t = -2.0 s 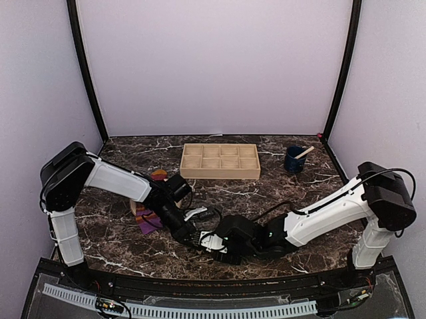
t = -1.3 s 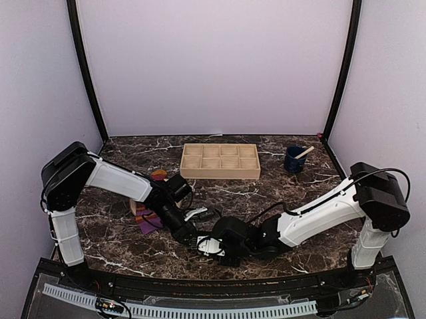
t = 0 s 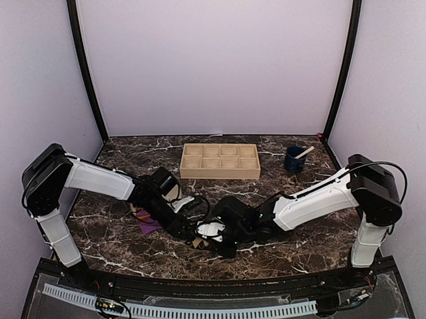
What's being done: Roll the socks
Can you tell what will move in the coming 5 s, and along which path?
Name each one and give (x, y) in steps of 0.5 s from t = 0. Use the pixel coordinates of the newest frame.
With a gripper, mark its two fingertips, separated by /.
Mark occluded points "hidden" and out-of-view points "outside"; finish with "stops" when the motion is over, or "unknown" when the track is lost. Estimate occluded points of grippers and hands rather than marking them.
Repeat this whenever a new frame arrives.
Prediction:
brown argyle sock: (203, 243) (204, 241) (208, 239) (212, 243) (212, 245) (212, 245) (213, 247) (214, 249) (217, 250) (220, 250) (222, 249)
robot's left gripper: (189, 235)/(193, 238) (183, 229)/(188, 233) (188, 229)/(194, 235) (193, 235)/(199, 243) (200, 238)/(204, 250) (206, 240)/(208, 252) (209, 244)/(210, 250) (212, 249)/(213, 250) (214, 249)/(214, 250) stops
robot's right gripper: (209, 249)/(209, 247) (210, 247)/(210, 246) (213, 248)/(214, 247) (217, 251)/(218, 251) (217, 252)/(218, 252) (218, 252)/(218, 253) (219, 253)/(219, 253) (221, 254)/(222, 254) (223, 252)/(225, 253) (230, 248)/(233, 249) (238, 239)/(241, 239)

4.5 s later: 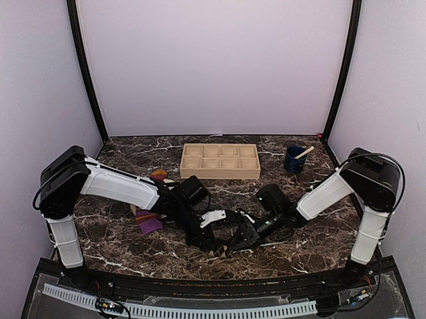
brown argyle sock: (220, 250) (222, 249) (222, 249) (222, 249) (220, 249) hidden hidden hidden (214, 243) stops
robot's left gripper: (216, 249)/(216, 249) (217, 248)/(217, 249) (217, 248)/(217, 248) (217, 248)/(218, 248) (218, 248)/(218, 248) (217, 248)/(218, 248) (217, 248)/(218, 248) (216, 246)/(217, 247) (211, 237)/(214, 239) (199, 227)/(204, 228) (187, 232)/(195, 228)
robot's right gripper: (229, 248)/(232, 249) (237, 239)/(240, 239) (243, 237)/(248, 233) (230, 253)/(238, 242) (223, 259)/(230, 245) (225, 261)/(230, 246) (225, 257)/(227, 247) (224, 254)/(225, 249) (222, 250)/(223, 246) (218, 250)/(220, 247) (216, 250)/(218, 247)

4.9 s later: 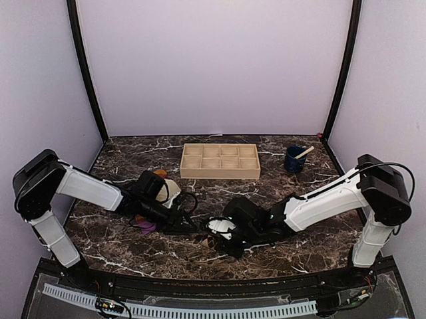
brown argyle sock: (212, 241) (209, 241) (204, 240) (203, 239) (202, 238) (203, 236) (207, 233) (213, 223) (209, 187) (205, 168) hidden
robot's left gripper: (188, 232)/(196, 229) (189, 235)/(198, 227) (192, 243)/(203, 233) (197, 243)/(208, 233) (202, 243)/(211, 234) (208, 240)/(211, 236) (209, 236)/(212, 233) (206, 219)/(209, 217) (205, 184)/(208, 183) (206, 152)/(209, 153) (192, 148)/(196, 151)
robot's right gripper: (216, 250)/(218, 247) (213, 249)/(215, 247) (210, 247)/(212, 245) (208, 246)/(210, 244) (208, 246)/(210, 244) (209, 246)/(211, 244) (209, 247)/(215, 240) (219, 247)/(229, 237) (225, 237)/(238, 228) (230, 229)/(242, 221) (230, 227)/(242, 219)

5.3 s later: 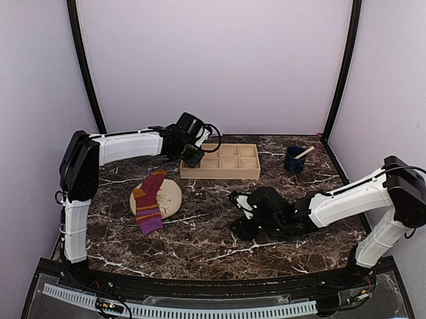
wooden compartment tray: (220, 161) (220, 161) (220, 161) (219, 164) (217, 169) stops
robot's left gripper: (193, 153)/(196, 156) (190, 154)/(193, 156) (190, 158)/(193, 161) (192, 169)/(195, 172) (193, 175)/(196, 177) (191, 179)/(194, 181) (190, 187)/(193, 189) (190, 186)/(196, 188) (190, 182)/(201, 186) (190, 177)/(202, 181) (190, 174)/(195, 175)

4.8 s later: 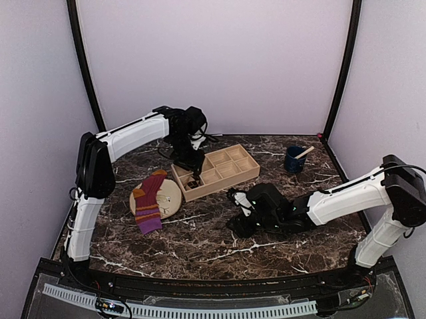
brown argyle sock: (192, 183) (192, 183) hidden (192, 183) (192, 183) (192, 183) (192, 183) (192, 182) (192, 180) (192, 179) (190, 172)
robot's left gripper: (189, 170)/(200, 174) (193, 185)/(195, 186) (195, 185)/(197, 186) (198, 162)/(200, 163) (193, 170)/(196, 171) (192, 173)/(195, 174) (192, 176)/(195, 177) (192, 179)/(196, 180) (184, 157)/(197, 160) (177, 125)/(186, 118) (152, 120)/(160, 107)
robot's right gripper: (227, 224)/(239, 216) (226, 225)/(239, 217) (226, 225)/(238, 217) (225, 226)/(237, 218) (225, 226)/(237, 218) (224, 226)/(236, 218) (224, 227)/(236, 219) (223, 226)/(235, 218) (214, 216)/(227, 209) (209, 192)/(222, 188) (200, 186)/(212, 182)

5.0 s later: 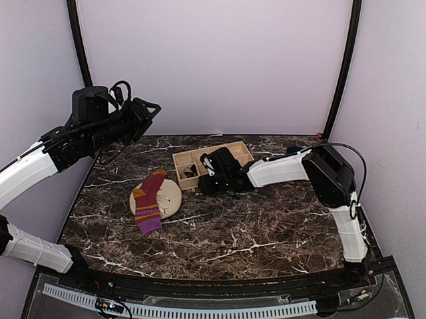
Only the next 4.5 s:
brown argyle sock: (190, 171) (190, 160) stops
purple and orange striped sock: (148, 202) (148, 202) (148, 202) (148, 202) (148, 202) (148, 202) (148, 202) (146, 201) (146, 199) (175, 186)
wooden compartment tray: (214, 165) (214, 156) stops
robot's left gripper: (151, 121)/(159, 107) (146, 120)/(155, 107) (146, 122)/(156, 108) (151, 172)/(168, 171) (139, 203)/(157, 206) (145, 215)/(164, 221) (145, 217)/(159, 222) (147, 217)/(154, 220) (149, 208)/(150, 208) (176, 173)/(177, 173)
robot's right gripper: (199, 185)/(212, 182) (200, 173)/(212, 171) (199, 175)/(211, 173) (210, 192)/(224, 188) (219, 215)/(233, 210) (222, 218)/(235, 213) (222, 218)/(235, 212) (221, 218)/(234, 213) (220, 219)/(234, 214) (233, 203)/(248, 198)

